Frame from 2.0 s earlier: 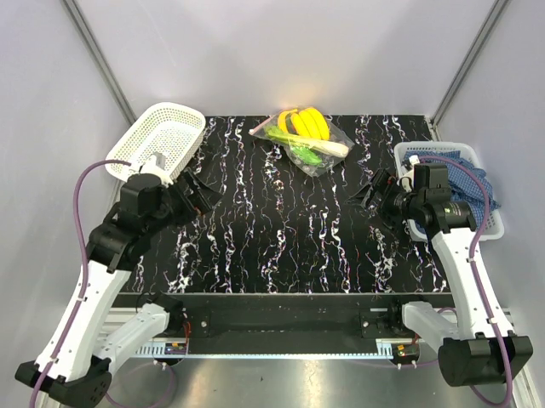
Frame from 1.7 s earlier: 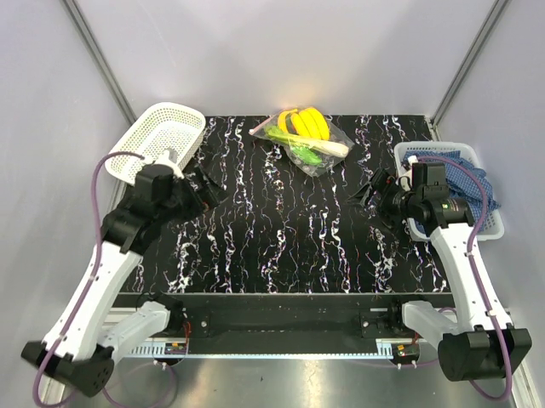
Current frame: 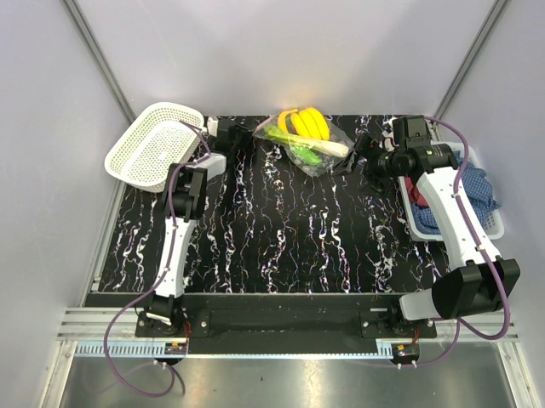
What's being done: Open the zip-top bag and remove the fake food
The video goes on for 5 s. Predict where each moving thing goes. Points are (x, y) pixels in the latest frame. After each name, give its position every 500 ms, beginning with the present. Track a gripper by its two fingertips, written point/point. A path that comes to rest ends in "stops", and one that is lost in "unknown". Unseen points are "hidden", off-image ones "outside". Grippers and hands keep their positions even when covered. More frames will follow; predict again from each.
clear zip-top bag of fake food: (304, 140) (302, 142) (296, 154) (291, 174) (285, 194) (284, 202) (284, 203) (284, 206) (284, 206) (282, 206) (278, 209)
yellow toy banana: (284, 121) (276, 128) (273, 161) (272, 182) (272, 203) (273, 209) (274, 210) (274, 214) (273, 215) stops
robot's left gripper: (250, 133)/(252, 127) (249, 137)/(249, 137) (269, 144)/(269, 144) (274, 172)/(274, 172) (270, 181)/(271, 180) (268, 185)/(269, 184) (241, 185)/(260, 169) (246, 202)/(261, 212) (258, 206)/(260, 209) (258, 204)/(258, 204) (253, 204)/(258, 208)
robot's right gripper: (335, 175)/(357, 191) (333, 184)/(355, 197) (325, 177)/(348, 187) (302, 189)/(323, 177) (285, 198)/(295, 175) (268, 198)/(273, 180) (269, 194)/(269, 194) (268, 199)/(268, 199) (268, 200)/(268, 199) (267, 202)/(271, 187) (264, 190)/(264, 190)

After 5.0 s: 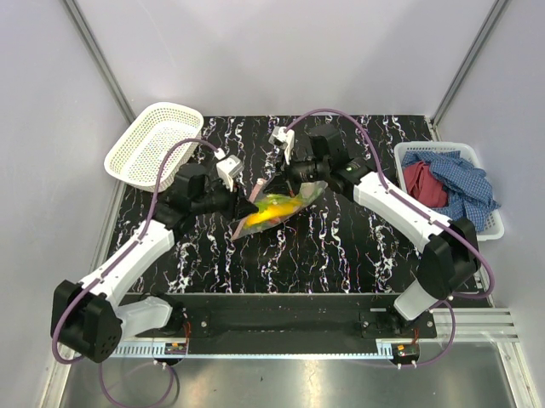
clear zip-top bag of fake food: (278, 209) (277, 213) (277, 216) (278, 216) (278, 216) (279, 213) (281, 206) (281, 194) (280, 195) (278, 203) (278, 204)
yellow toy banana: (269, 214) (268, 220) (267, 225) (267, 225) (267, 226) (267, 224) (267, 216) (271, 205) (268, 206) (268, 213) (268, 213)
robot's left gripper: (254, 205)/(258, 208) (253, 190)/(260, 198) (260, 190)/(264, 197) (264, 195)/(264, 196) (264, 193)/(265, 196) (263, 196)/(263, 197) (256, 205)/(256, 205) (237, 233)/(237, 233) (227, 230)/(236, 232) (229, 185)/(242, 191) (238, 197)/(249, 204)
robot's right gripper: (264, 190)/(264, 190) (263, 201)/(263, 201) (262, 205)/(262, 205) (262, 205)/(262, 202) (261, 204)/(261, 204) (262, 203)/(262, 203) (265, 189)/(265, 189) (275, 161)/(275, 161) (274, 164)/(274, 164) (274, 173)/(274, 173) (274, 173)/(274, 173)

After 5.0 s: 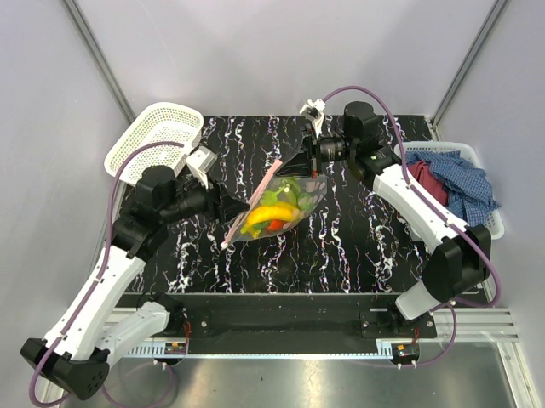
clear zip-top bag of fake food: (278, 204) (278, 204) (279, 203) (286, 203) (291, 202) (285, 205) (283, 201) (280, 200) (281, 201) (286, 204) (288, 206)
yellow toy banana: (268, 213) (268, 213) (270, 212) (278, 215) (284, 215) (280, 219) (279, 215) (280, 211) (282, 211) (288, 210) (290, 212)
red-orange toy carrot with green top: (273, 224) (273, 224) (275, 223) (286, 226) (291, 226) (288, 228) (284, 227) (282, 225) (284, 224) stops
robot's left gripper: (238, 197)/(249, 204) (241, 200)/(251, 207) (252, 202)/(252, 202) (264, 189)/(264, 189) (279, 184)/(279, 184) (283, 179)/(283, 179) (280, 178)/(280, 178) (256, 175)/(258, 176) (270, 151)/(273, 153) (287, 182)/(288, 183) (281, 193)/(287, 197)
robot's right gripper: (274, 173)/(274, 173) (274, 173)/(274, 173) (272, 171)/(275, 165) (298, 157)/(321, 162) (297, 181)/(318, 186) (302, 191)/(307, 192) (302, 192)/(302, 192) (294, 184)/(294, 184) stops

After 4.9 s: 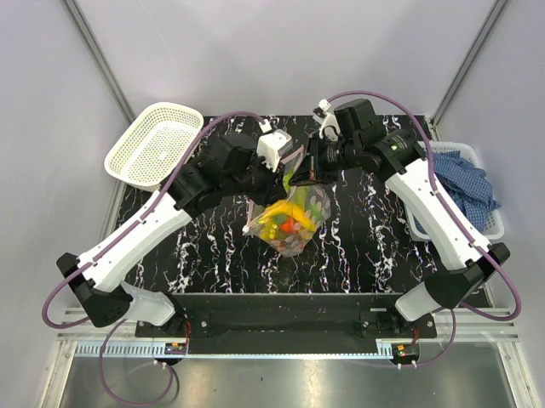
yellow toy banana: (290, 212) (290, 212) (292, 216) (292, 218) (293, 219) (294, 216) (292, 197) (246, 169) (190, 118) (166, 111) (157, 126)
robot's left gripper: (283, 191)/(287, 195) (278, 197)/(284, 202) (275, 210)/(284, 218) (272, 201)/(284, 211) (270, 208)/(283, 221) (277, 216)/(280, 218) (273, 200)/(278, 204) (225, 179)/(232, 183) (178, 131)/(184, 127) (160, 129)/(162, 125) (153, 142)/(156, 130)
robot's right gripper: (291, 183)/(291, 183) (290, 185)/(290, 185) (289, 187)/(289, 187) (289, 190)/(289, 190) (290, 191)/(290, 191) (292, 196)/(292, 196) (291, 194)/(291, 194) (299, 195)/(299, 195) (299, 194)/(299, 194) (305, 190)/(305, 190) (304, 186)/(304, 186)

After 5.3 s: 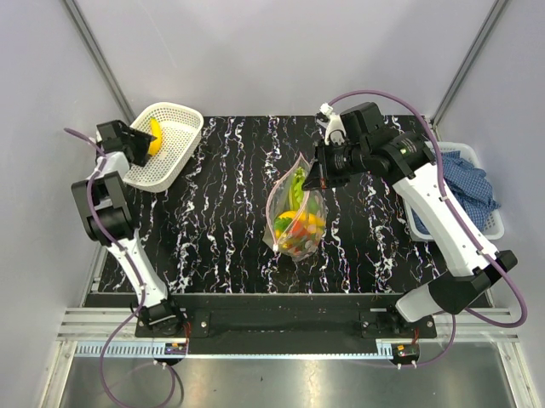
red-orange toy carrot with green top: (295, 229) (295, 229) (294, 229) (293, 229) (295, 229) (295, 230) (295, 231) (294, 231) (292, 218) (275, 174) (229, 136)
robot's left gripper: (151, 153)/(155, 138) (229, 154)/(236, 146) (298, 183)/(302, 185) (286, 194)/(290, 195) (289, 200)/(290, 201) (285, 220)/(289, 222) (279, 224)/(287, 228) (279, 221)/(288, 225) (285, 216)/(285, 216) (273, 173)/(273, 173) (190, 106)/(190, 106)

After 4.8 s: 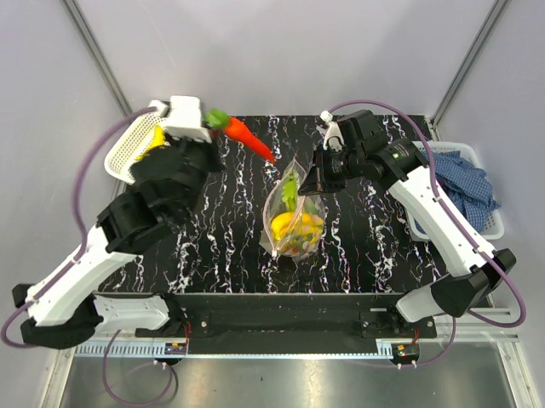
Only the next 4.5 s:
red-orange toy carrot with green top: (240, 134) (203, 139) (167, 144) (136, 148) hidden (144, 166) stops
robot's left gripper: (218, 129)/(218, 129) (174, 103)/(174, 103) (133, 103)/(133, 103) (130, 138)/(132, 123) (165, 150)/(171, 133) (249, 155)/(261, 154) (290, 198)/(297, 202) (282, 203)/(289, 206) (290, 199)/(294, 200) (289, 215)/(291, 216)

